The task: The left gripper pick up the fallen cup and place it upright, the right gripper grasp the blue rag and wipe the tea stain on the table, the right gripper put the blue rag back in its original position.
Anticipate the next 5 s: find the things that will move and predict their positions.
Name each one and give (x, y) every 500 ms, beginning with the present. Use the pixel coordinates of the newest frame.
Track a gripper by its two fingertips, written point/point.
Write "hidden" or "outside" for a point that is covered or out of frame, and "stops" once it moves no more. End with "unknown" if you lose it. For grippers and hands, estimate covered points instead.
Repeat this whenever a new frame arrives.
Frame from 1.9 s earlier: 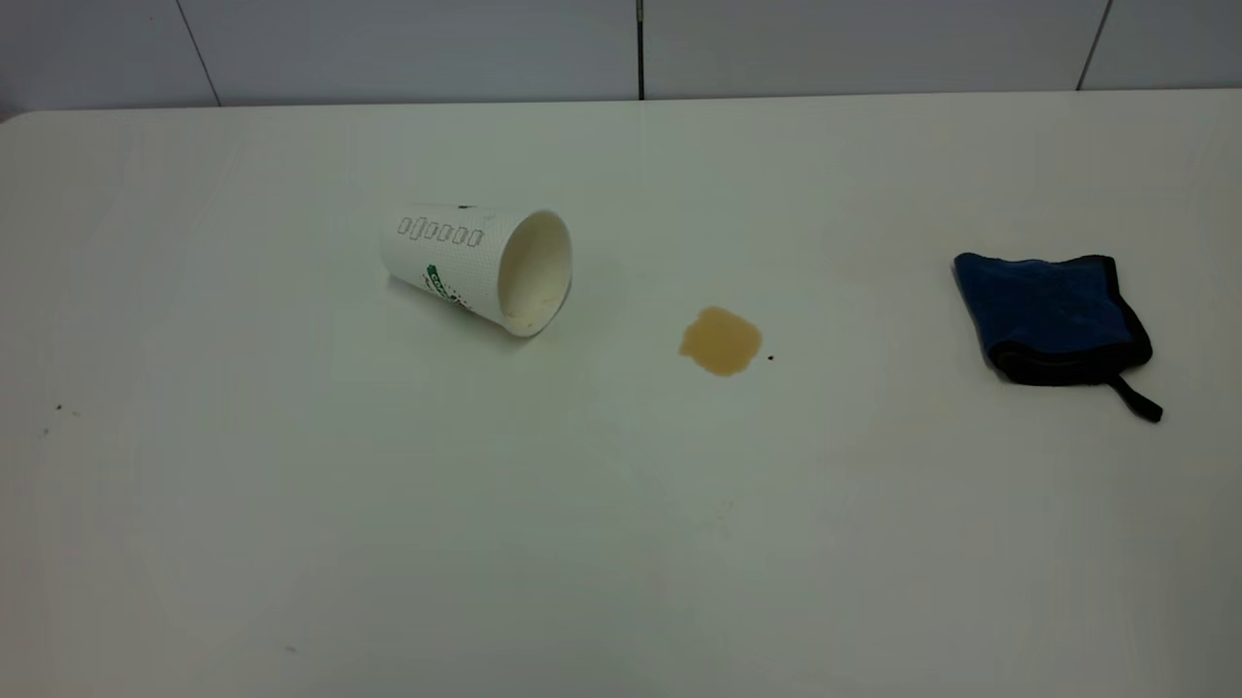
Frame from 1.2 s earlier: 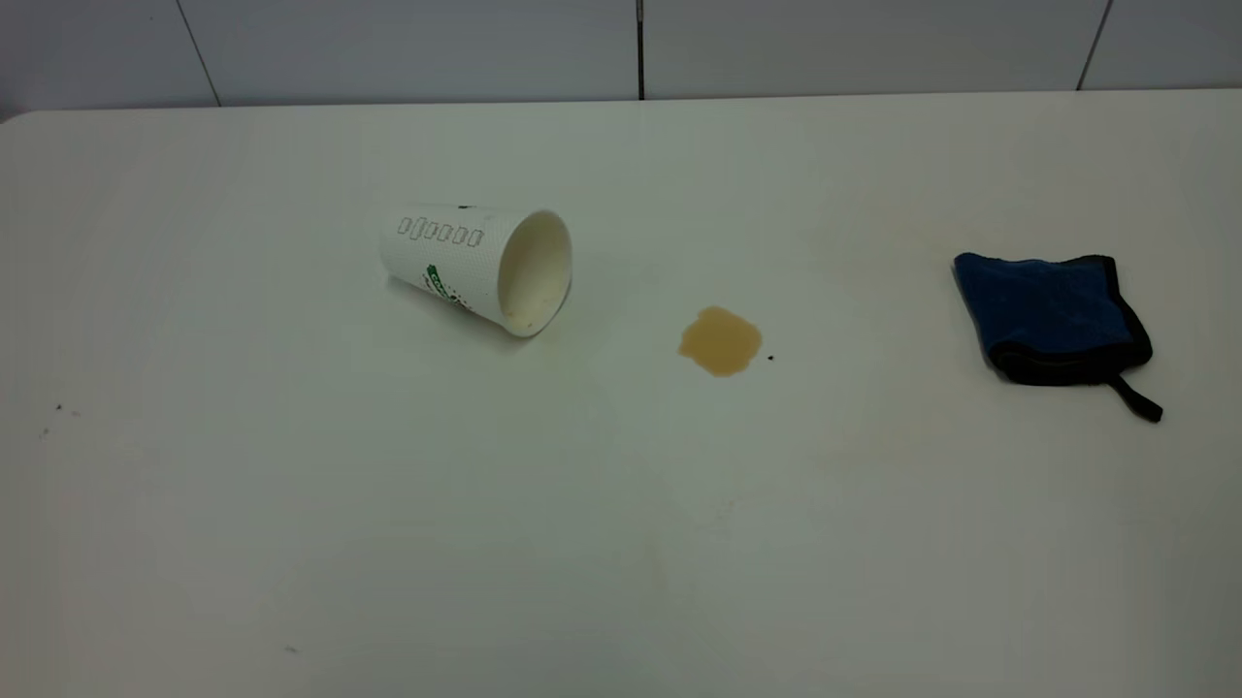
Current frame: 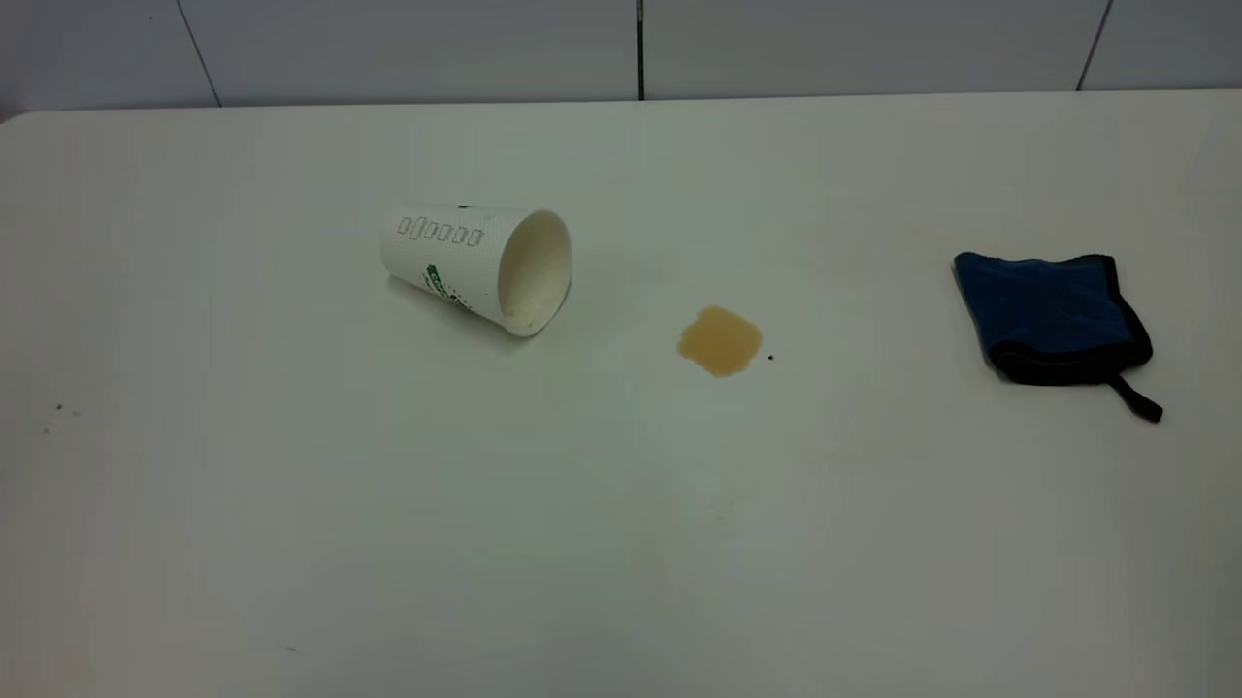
white paper cup: (481, 266) (481, 266) (481, 266) (481, 266) (481, 266) (481, 266) (480, 266) (477, 259) (477, 240) (483, 219) (513, 237)
robot's left gripper: outside outside (307, 109)/(378, 165) (524, 96)/(589, 155) (515, 175)/(574, 231) (510, 187)/(567, 242) (463, 180)/(522, 232) (440, 224)/(473, 256) (455, 134)/(456, 135) (445, 198)/(446, 198) (471, 229)/(472, 229)

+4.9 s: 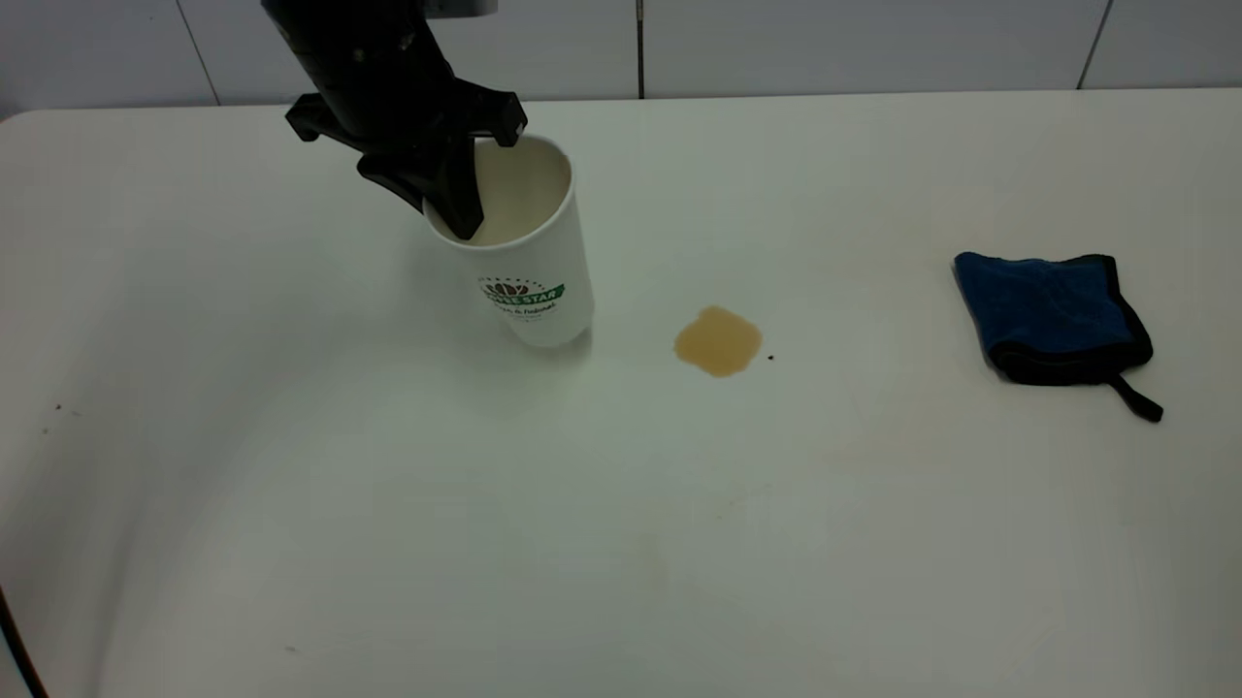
white paper cup: (512, 235) (516, 250) (520, 260) stops
robot's left gripper: (471, 224)/(472, 224) (473, 256)/(474, 256) (473, 266)/(487, 267) (466, 238)/(515, 239) (447, 77)/(520, 76) outside outside outside outside outside outside

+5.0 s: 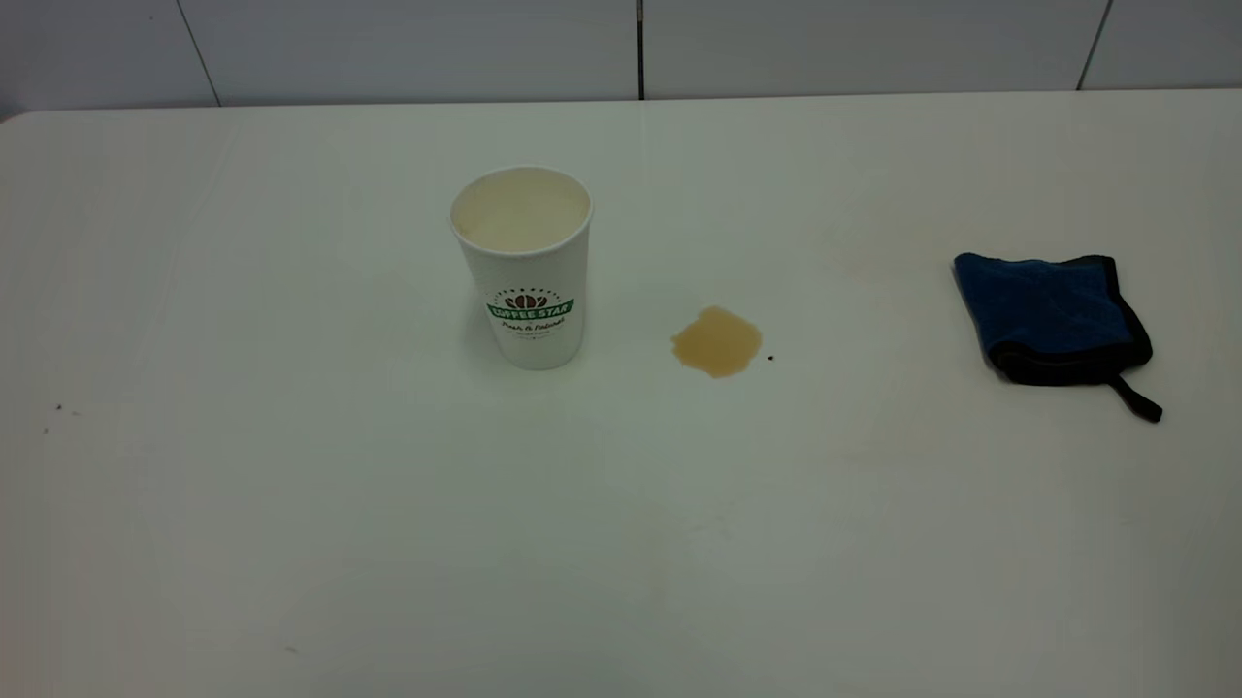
blue rag with black trim: (1054, 320) (1054, 320) (1054, 320) (1054, 320) (1054, 320) (1054, 320) (1054, 320) (1051, 320) (940, 300) (791, 266) (733, 345)
robot's right gripper: outside outside outside outside (1229, 126)/outside (1063, 163)/(1148, 148) (1030, 268)/(1105, 261) (1016, 318)/(1082, 311) (953, 298)/(960, 297) (789, 248)/(795, 246) (711, 347)/(717, 344)

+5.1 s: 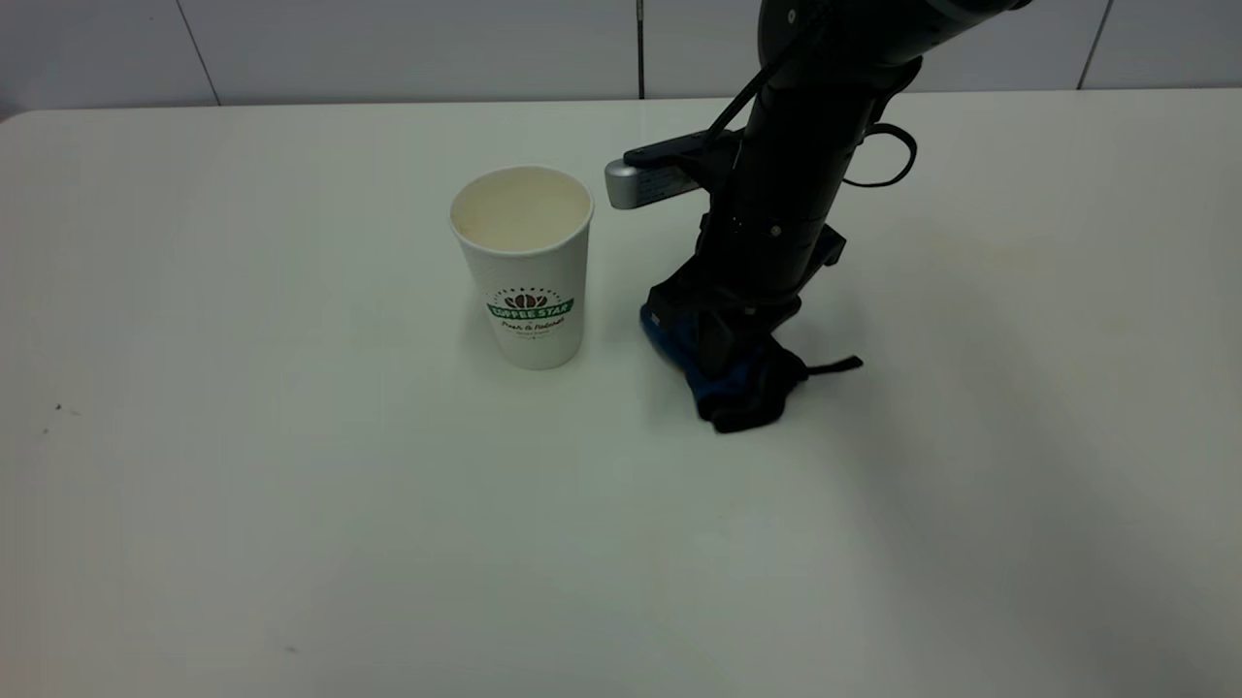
blue rag with black trim: (726, 361) (838, 344) (695, 399) (803, 426) (825, 425) (933, 404) (990, 322) (982, 302) stops
robot's right gripper: (715, 370)/(721, 368) (832, 344)/(838, 341) (687, 374)/(692, 371) (786, 406)/(791, 404) (853, 384)/(859, 383) (921, 396)/(928, 395) (983, 305)/(995, 305) (1010, 98)/(1102, 89) outside outside outside

